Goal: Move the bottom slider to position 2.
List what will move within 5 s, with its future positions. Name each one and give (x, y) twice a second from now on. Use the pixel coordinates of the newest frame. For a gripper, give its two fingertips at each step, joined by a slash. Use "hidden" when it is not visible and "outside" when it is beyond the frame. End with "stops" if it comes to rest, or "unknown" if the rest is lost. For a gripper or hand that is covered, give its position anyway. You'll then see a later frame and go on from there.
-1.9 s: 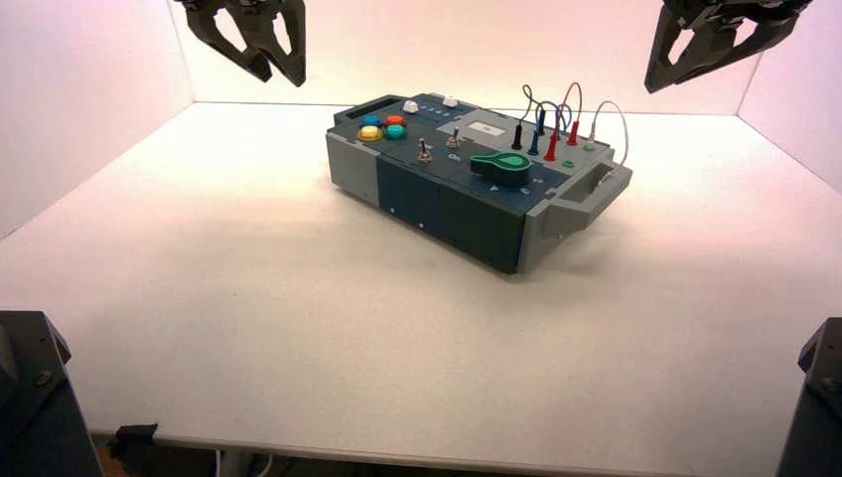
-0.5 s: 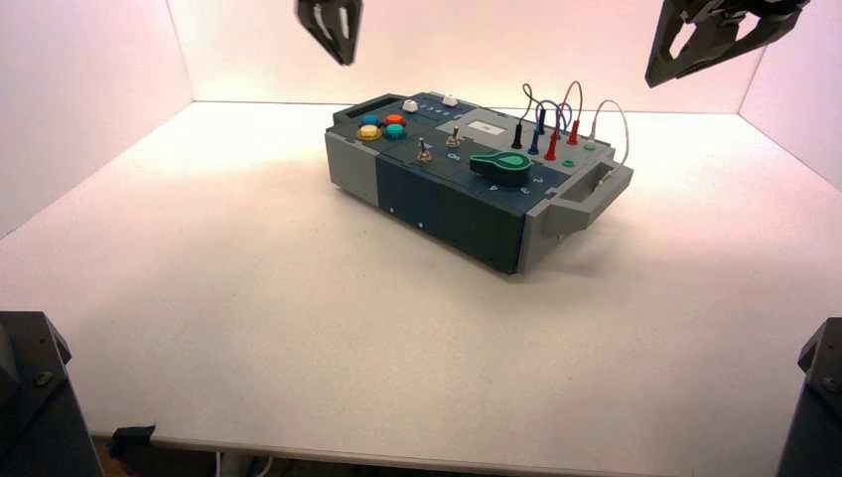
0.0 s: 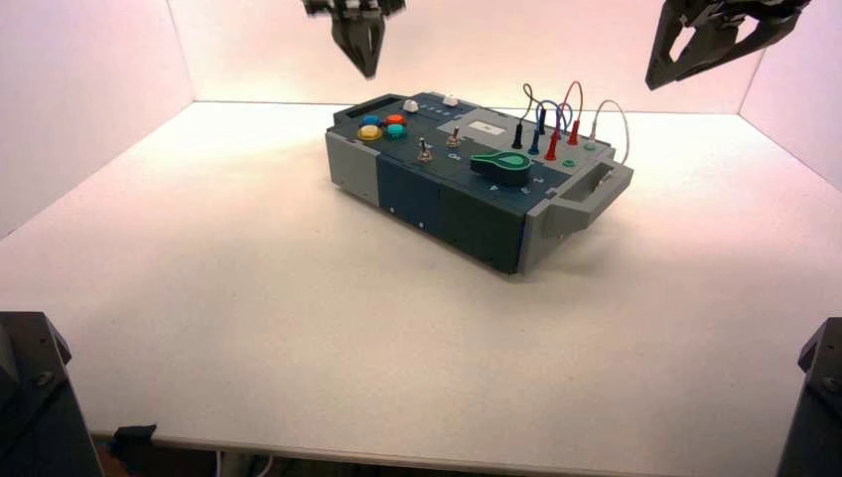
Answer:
robot's left gripper: (365, 73)/(366, 73) (383, 82)/(384, 82) (401, 84)/(401, 84) (398, 93)/(398, 93) (397, 101)/(398, 101) (398, 102)/(398, 102) (399, 96)/(399, 96) (415, 77)/(416, 77) (423, 92)/(423, 92) (410, 106)/(411, 106) (413, 98)/(414, 98)

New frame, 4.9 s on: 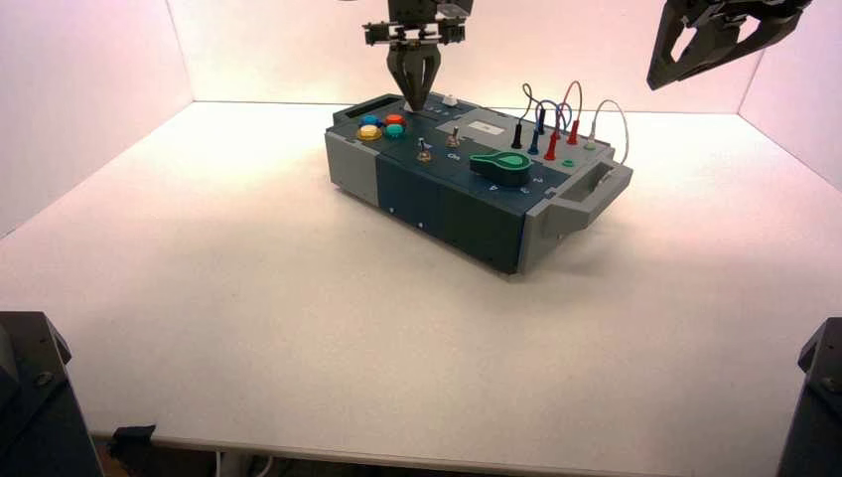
robot's left gripper: (412, 101)/(412, 101) (414, 98)/(415, 98) (411, 99)/(411, 99) (422, 79)/(423, 79) (386, 72)/(386, 72) (389, 85)/(389, 85) (388, 96)/(388, 96) (394, 101)/(395, 101) stops

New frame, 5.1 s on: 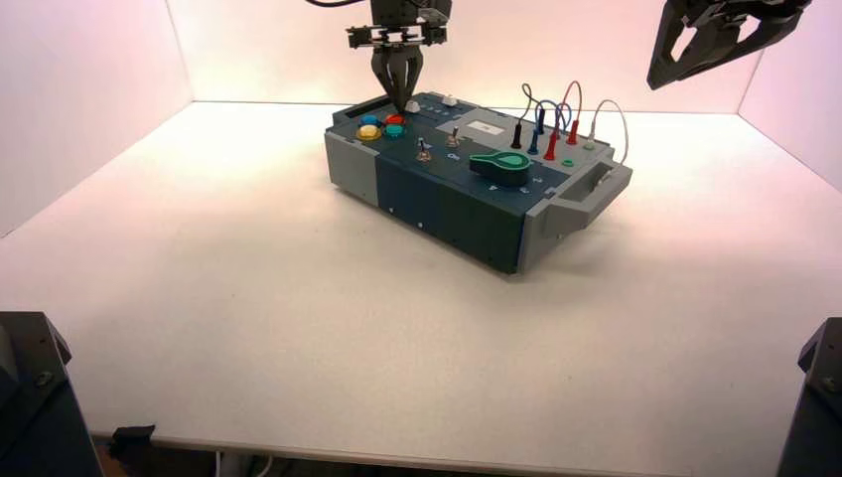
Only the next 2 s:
robot's left gripper: (397, 101)/(398, 101) (384, 94)/(385, 94) outside outside outside
robot's right gripper: (645, 81)/(705, 65) (646, 81)/(705, 65) (646, 80)/(705, 64) (650, 66)/(711, 51) (651, 63)/(712, 48)

